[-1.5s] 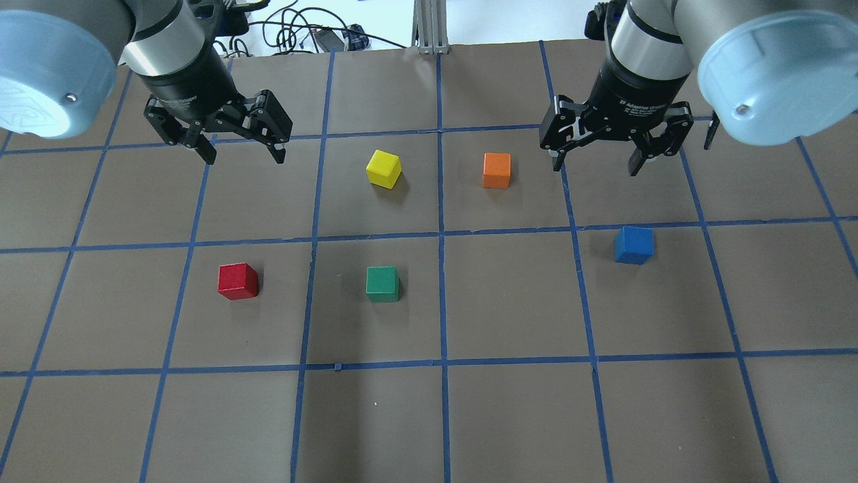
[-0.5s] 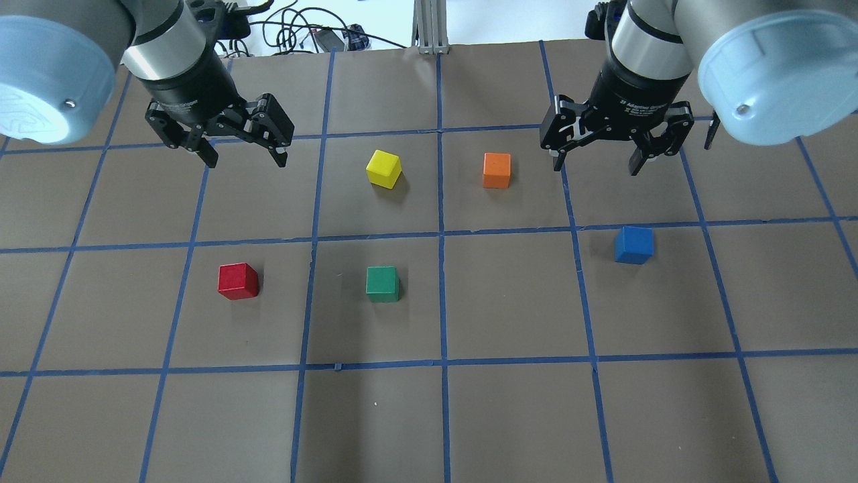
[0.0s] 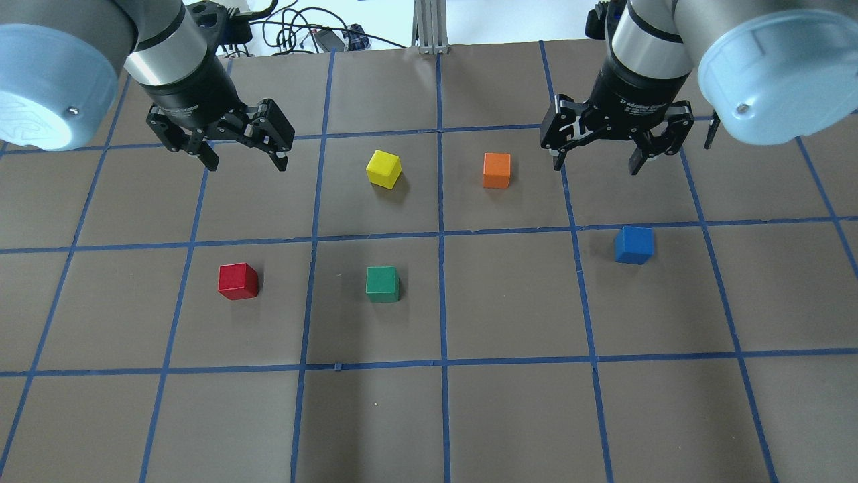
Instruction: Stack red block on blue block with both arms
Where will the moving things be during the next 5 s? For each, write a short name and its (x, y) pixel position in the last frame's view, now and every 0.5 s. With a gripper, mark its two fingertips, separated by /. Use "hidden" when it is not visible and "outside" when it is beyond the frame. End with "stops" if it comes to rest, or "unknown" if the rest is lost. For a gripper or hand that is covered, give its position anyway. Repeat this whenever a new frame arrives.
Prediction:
red block: (237, 280) (237, 280) (237, 280) (237, 280) (237, 280) (237, 280) (237, 280) (242, 261) (313, 222) (421, 222) (474, 253)
robot's left gripper: (220, 166)/(283, 166) (218, 165)/(281, 166) (221, 168)/(284, 169) (214, 182)/(273, 182) (189, 226)/(242, 227) (198, 270)/(247, 270) (213, 283)/(255, 279) (226, 263)/(254, 261) (290, 220)/(321, 219) (405, 222)/(435, 218) (462, 255)/(490, 252)

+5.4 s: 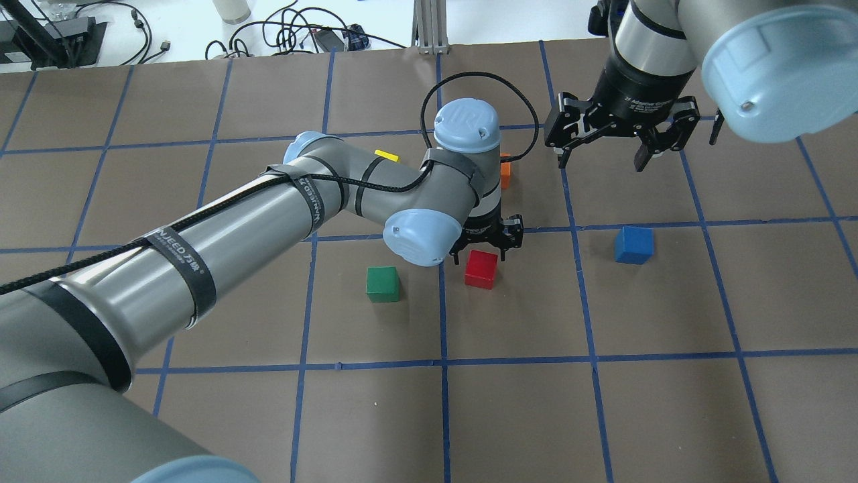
robot's left gripper: (461, 260)/(498, 256) (404, 174)/(455, 164) (236, 62)/(288, 46) (184, 40)/(238, 22) (156, 45)/(216, 31) (143, 84)/(211, 73) (216, 126)/(285, 124) (237, 154)/(304, 155) stops
robot's right gripper: (565, 163)/(635, 166) (565, 164)/(634, 167) (574, 168)/(644, 169) (576, 171)/(647, 171) (581, 171)/(652, 171) (576, 175)/(646, 176) (545, 182)/(610, 187) (494, 192)/(551, 198) (463, 229)/(513, 239) (461, 258)/(508, 271) (468, 267)/(503, 277)

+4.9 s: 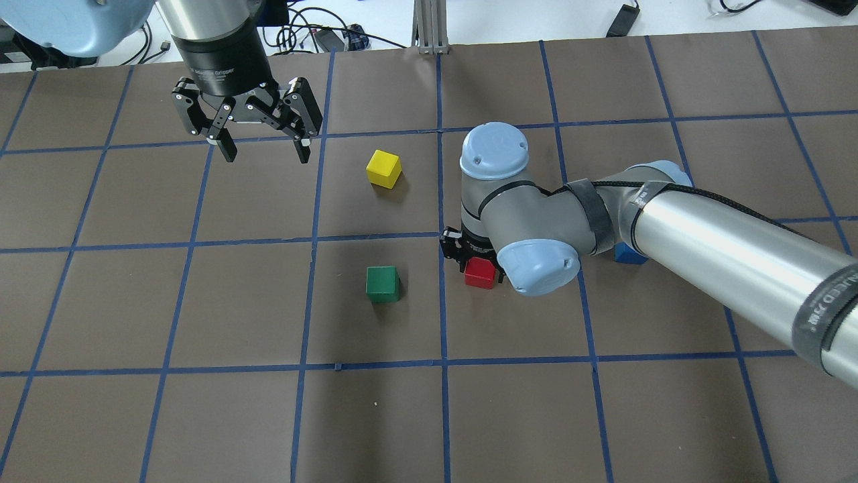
red block: (481, 268) (489, 258) (558, 226) (629, 214) (652, 220) (652, 227) (653, 228) (651, 229) stops
robot's right gripper: (464, 264)/(507, 276) (475, 258)/(504, 265) (548, 226)/(580, 228) (626, 210)/(660, 212) (637, 218)/(671, 221) (637, 226)/(670, 229) (639, 228)/(672, 230) (637, 227)/(669, 230) stops

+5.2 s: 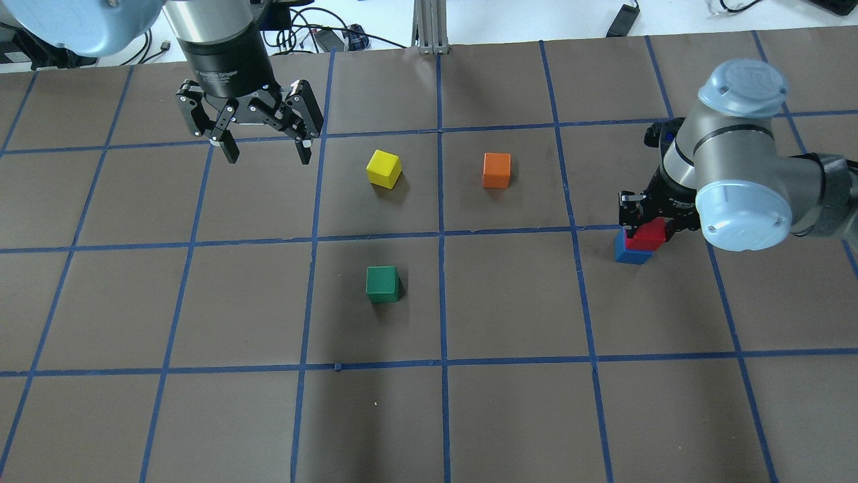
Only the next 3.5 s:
robot's left gripper: (239, 159)/(306, 161) (239, 159)/(305, 160) (240, 159)/(306, 160) (248, 161)/(315, 160) (261, 170)/(329, 170) (266, 175)/(332, 175) (231, 166)/(299, 162) (214, 164)/(284, 159)
robot's right gripper: (632, 232)/(664, 234) (622, 227)/(673, 232) (630, 199)/(687, 203) (601, 176)/(666, 177) (601, 153)/(671, 155) (596, 141)/(666, 145) stops

